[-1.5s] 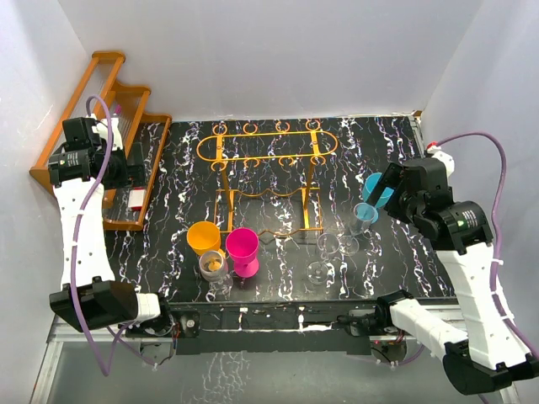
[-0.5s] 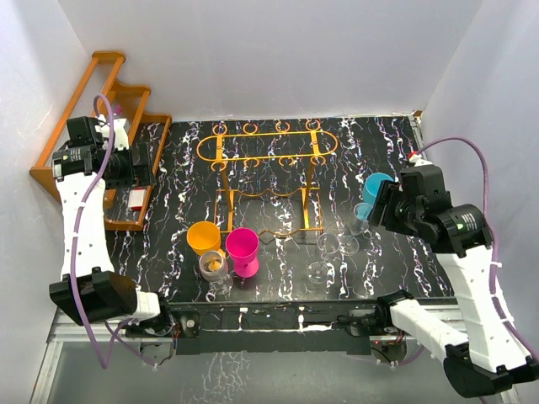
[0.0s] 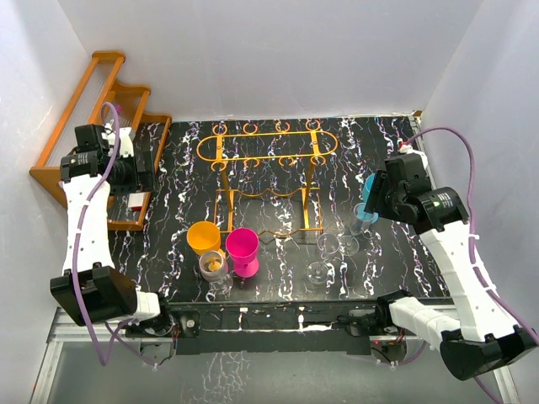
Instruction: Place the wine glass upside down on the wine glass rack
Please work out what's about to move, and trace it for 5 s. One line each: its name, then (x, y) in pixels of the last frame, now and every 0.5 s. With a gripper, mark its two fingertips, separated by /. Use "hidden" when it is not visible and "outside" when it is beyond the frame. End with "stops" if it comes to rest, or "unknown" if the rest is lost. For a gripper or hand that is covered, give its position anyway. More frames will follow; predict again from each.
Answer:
clear champagne flute: (360, 226) (373, 193) (387, 160) (394, 97) (357, 52) (327, 59) (301, 71) (298, 77) (303, 77) (298, 73) (282, 56)
robot's left gripper: (127, 193)/(158, 189) (128, 193)/(159, 189) (124, 130)/(156, 130) (212, 112)/(209, 93) (253, 106)/(251, 83) (290, 81)/(289, 61) (297, 61)/(297, 48) (299, 53)/(299, 50) (300, 56)/(300, 48) (299, 49)/(299, 48) (283, 24)/(283, 25)
robot's right gripper: (370, 207)/(390, 212) (373, 217)/(375, 217) (407, 158)/(410, 159) (425, 115)/(428, 116) (383, 47)/(386, 47) (356, 67)/(360, 65) (320, 87)/(324, 85) (319, 96)/(322, 94) (322, 96)/(325, 94) (316, 100)/(320, 98) (275, 137)/(309, 107)

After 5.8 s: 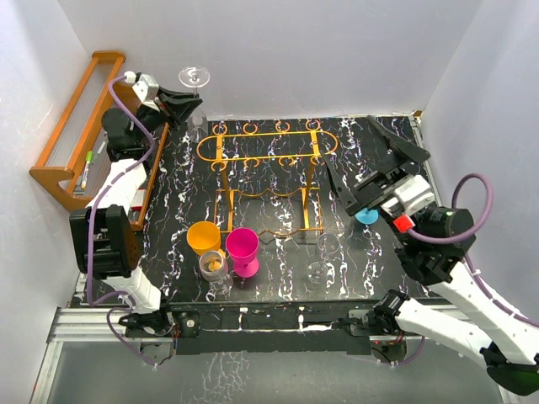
clear champagne flute: (196, 107) (199, 120) (215, 133) (222, 145) (222, 147) (223, 148) stops
robot's left gripper: (200, 97)/(201, 98) (202, 113)/(203, 115) (218, 125)/(219, 127) (222, 137)/(223, 139) (221, 137)/(222, 139) (221, 139)/(223, 144) (217, 137)/(224, 149) (189, 140)/(203, 153) (163, 170)/(172, 174) (170, 215)/(178, 218) (188, 222)/(196, 226)
robot's right gripper: (321, 149)/(366, 117) (332, 161)/(375, 130) (315, 166)/(352, 134) (312, 168)/(348, 135) (314, 166)/(350, 135) (308, 164)/(343, 135) (312, 154)/(348, 133) (327, 126)/(367, 122) (340, 162)/(378, 159) (356, 179)/(391, 178) (363, 183)/(397, 183)

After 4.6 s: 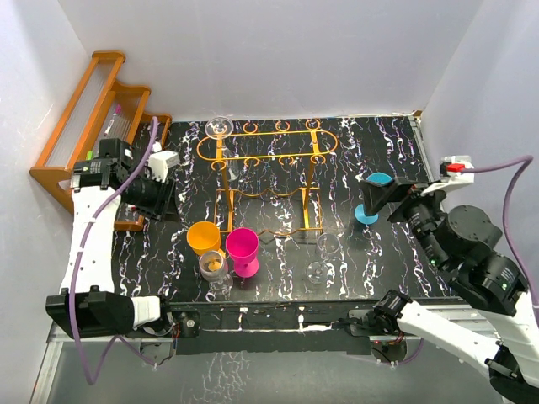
orange plastic wine glass: (206, 243) (206, 243) (205, 241) (205, 241) (201, 233) (185, 205) (140, 136) (164, 96) (189, 110) (207, 119) (223, 122)
robot's left gripper: (173, 217)/(181, 220) (189, 222)/(196, 225) (190, 223)/(192, 224) (189, 223)/(193, 225) (193, 224)/(193, 225) (172, 189)/(173, 190) (118, 139)/(119, 140) (136, 101)/(137, 102) (162, 137)/(163, 137) (178, 140)/(179, 140) (196, 145)/(197, 145)
robot's right gripper: (360, 180)/(395, 179) (362, 183)/(397, 183) (357, 182)/(392, 183) (361, 181)/(395, 182) (368, 184)/(401, 186) (368, 170)/(402, 171) (338, 157)/(373, 155) (279, 135)/(306, 126) (257, 109)/(260, 104) (243, 101)/(245, 96) (236, 97)/(239, 93)

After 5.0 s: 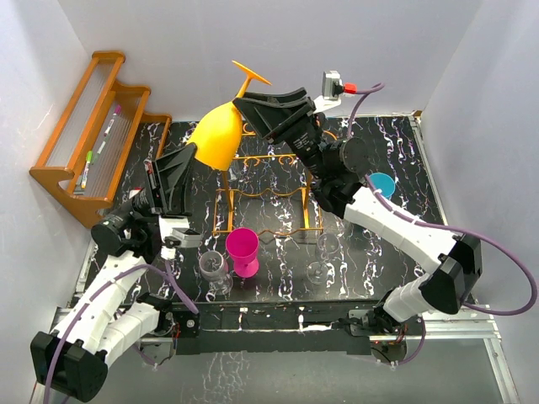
orange plastic wine glass: (224, 122) (225, 120) (231, 116) (326, 53) (367, 78) (351, 101) (333, 123) (318, 129) (310, 133) (309, 137) (314, 139)
robot's left gripper: (198, 146)/(199, 146) (203, 145)/(204, 145) (191, 136)/(221, 147) (177, 120)/(210, 139) (119, 77)/(167, 104) (112, 119)/(157, 141) (130, 142)/(169, 164) (134, 148)/(171, 168) (133, 155)/(169, 174) stops
robot's right gripper: (235, 97)/(238, 93) (237, 92)/(238, 91) (241, 91)/(242, 90) (348, 26)/(351, 25) (369, 63)/(373, 61) (364, 90)/(366, 89) (332, 110)/(333, 108) (319, 119)/(320, 117) (307, 121)/(307, 119) (307, 127)/(308, 125) (312, 126)/(312, 124)

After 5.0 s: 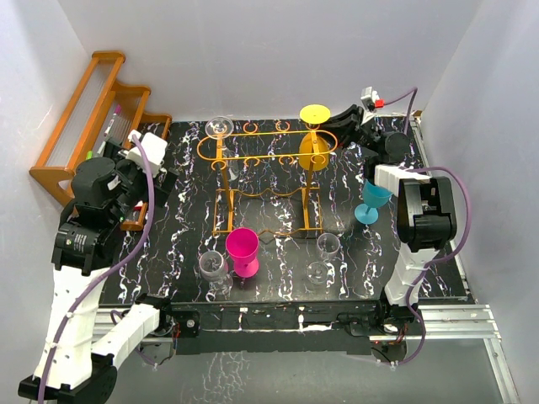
orange plastic wine glass: (314, 139) (314, 136) (315, 130) (314, 138) (315, 142) (311, 148) stops
robot's left gripper: (131, 157)/(167, 175) (133, 160)/(169, 178) (135, 163)/(171, 181) (140, 166)/(174, 183) (143, 167)/(177, 184) (145, 167)/(178, 185) (143, 168)/(177, 186) (140, 177)/(174, 193) (140, 193)/(173, 210) (116, 197)/(155, 208) (113, 201)/(152, 212)
robot's right gripper: (312, 126)/(312, 124) (312, 128)/(313, 126) (313, 117)/(313, 115) (312, 127)/(312, 125) (312, 131)/(313, 129) (312, 140)/(313, 134) (317, 153)/(325, 127) (345, 121)/(375, 97) (362, 154)/(395, 150) (354, 217)/(365, 219) (353, 229)/(364, 231)

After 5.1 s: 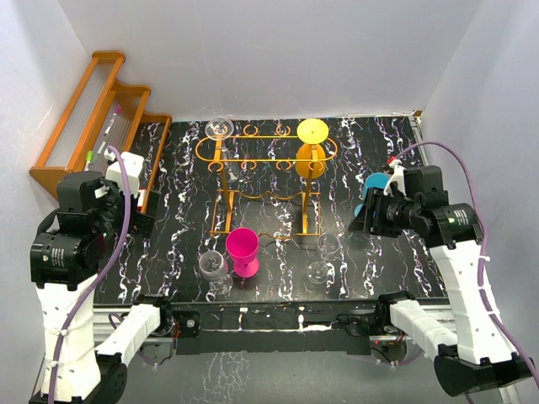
clear champagne flute: (323, 257) (323, 257) (323, 257) (320, 256) (325, 238) (353, 197) (391, 121) (339, 65) (328, 48) (325, 56) (309, 65)
robot's left gripper: (113, 202)/(152, 213) (111, 203)/(151, 214) (111, 204)/(151, 214) (113, 207)/(152, 217) (108, 181)/(149, 195) (130, 159)/(167, 170) (159, 99)/(189, 102) (229, 74)/(241, 67) (260, 60)/(262, 50) (298, 59)/(299, 50) (298, 46)/(296, 41)
robot's right gripper: (350, 228)/(362, 230) (341, 239)/(354, 239) (337, 240)/(350, 239) (335, 246)/(339, 245) (344, 229)/(348, 229) (369, 193)/(373, 192) (416, 121)/(421, 121) (361, 71)/(366, 69) (348, 63)/(353, 60) (346, 83)/(352, 82) (337, 92)/(343, 91)

